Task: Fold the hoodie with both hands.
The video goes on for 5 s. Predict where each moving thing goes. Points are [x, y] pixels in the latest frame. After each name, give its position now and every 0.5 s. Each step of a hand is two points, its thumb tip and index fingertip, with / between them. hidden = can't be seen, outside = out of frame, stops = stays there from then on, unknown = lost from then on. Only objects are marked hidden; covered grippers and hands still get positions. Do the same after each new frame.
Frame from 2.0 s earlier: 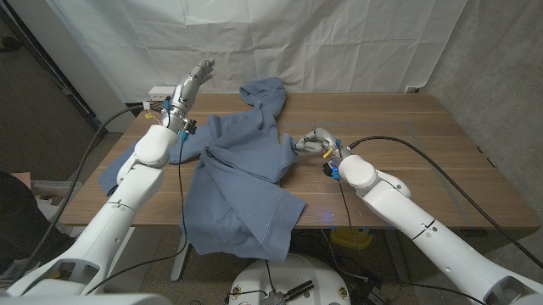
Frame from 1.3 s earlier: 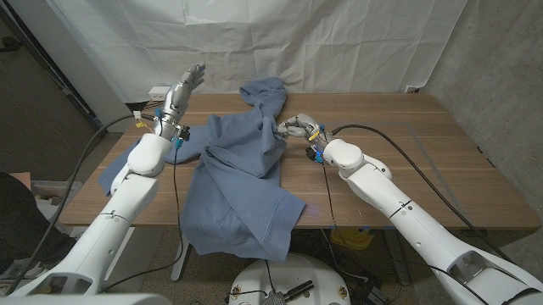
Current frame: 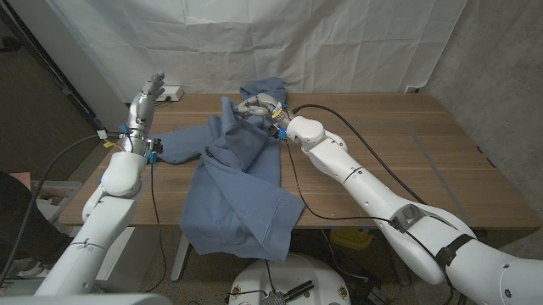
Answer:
left robot hand: [157, 75]/[163, 73] [145, 81]/[152, 79] [137, 84]/[143, 81] [128, 86]/[134, 84] [119, 91]/[125, 87] [115, 93]/[120, 89] [119, 92]/[124, 88] [123, 91]/[128, 87] [130, 89]/[136, 86] [138, 86]/[144, 83] [144, 84]/[150, 81]
right robot hand: [233, 110]/[235, 108] [210, 103]/[213, 102] [193, 92]/[196, 91] [187, 91]/[190, 91] [176, 99]/[178, 99] [167, 103]/[171, 106] [163, 103]/[171, 109] [159, 103]/[171, 113] [167, 101]/[177, 114] [204, 103]/[214, 113] [234, 112]/[245, 116]

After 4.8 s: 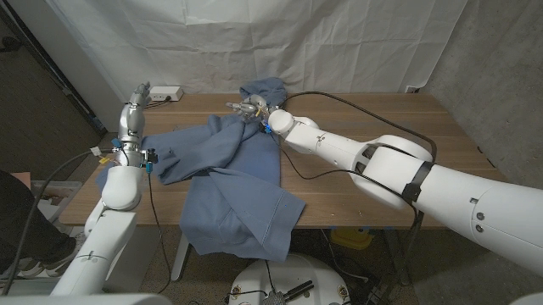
left robot hand: [143, 85]/[148, 82] [147, 82]/[153, 80] [150, 81]/[156, 79] [153, 80]/[159, 78] [154, 79]/[160, 77] [160, 78]/[167, 76] [169, 76]/[176, 73] [182, 72]/[188, 71] [190, 69]/[196, 68] [196, 67]/[202, 66] [205, 66]/[211, 65]
right robot hand: [227, 104]/[237, 113] [246, 125]/[256, 121] [218, 110]/[232, 104] [216, 117]/[230, 107] [227, 125]/[238, 108] [236, 128]/[248, 112] [246, 132]/[260, 117] [259, 139]/[273, 127] [267, 147]/[280, 136] [276, 154]/[286, 146] [283, 165]/[296, 158]

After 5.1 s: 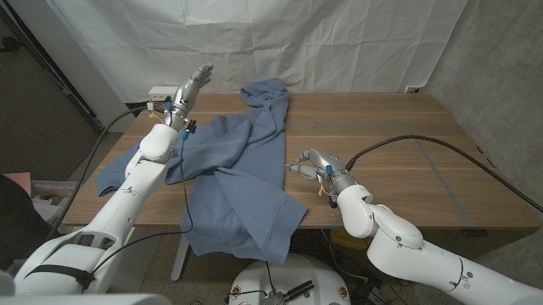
left robot hand: [207, 65]/[213, 64] [218, 63]/[224, 63] [228, 60]/[234, 61] [232, 58]/[239, 59] [235, 57]/[241, 58] [238, 56]/[245, 56] [240, 55]/[247, 55] [240, 54]/[247, 53] [240, 52]/[246, 52] stops
right robot hand: [284, 167]/[298, 159] [286, 173]/[300, 167] [288, 178]/[302, 174] [287, 180]/[302, 176] [283, 182]/[299, 180] [279, 187]/[295, 185] [277, 193]/[292, 188] [280, 198]/[290, 191] [275, 194]/[284, 188] [268, 182]/[276, 177] [259, 166]/[267, 162]

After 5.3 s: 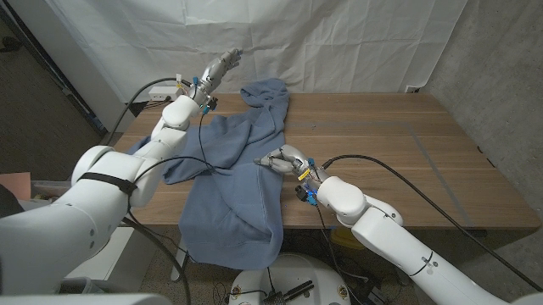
left robot hand: [235, 49]/[242, 49] [234, 46]/[241, 46] [232, 41]/[239, 41] [229, 37]/[236, 36] [228, 35]/[235, 34] [227, 34]/[234, 33] [225, 34]/[232, 33] [223, 33]/[230, 32] [221, 35]/[227, 34] [216, 38]/[223, 38] [213, 42]/[219, 42]
right robot hand: [254, 161]/[262, 158] [240, 155]/[249, 153] [226, 157]/[235, 155] [212, 165]/[221, 160] [198, 177]/[208, 169] [189, 188]/[197, 179] [186, 200]/[193, 188] [184, 193]/[193, 212] [199, 175]/[205, 194] [217, 156]/[219, 170] [233, 139]/[232, 150]

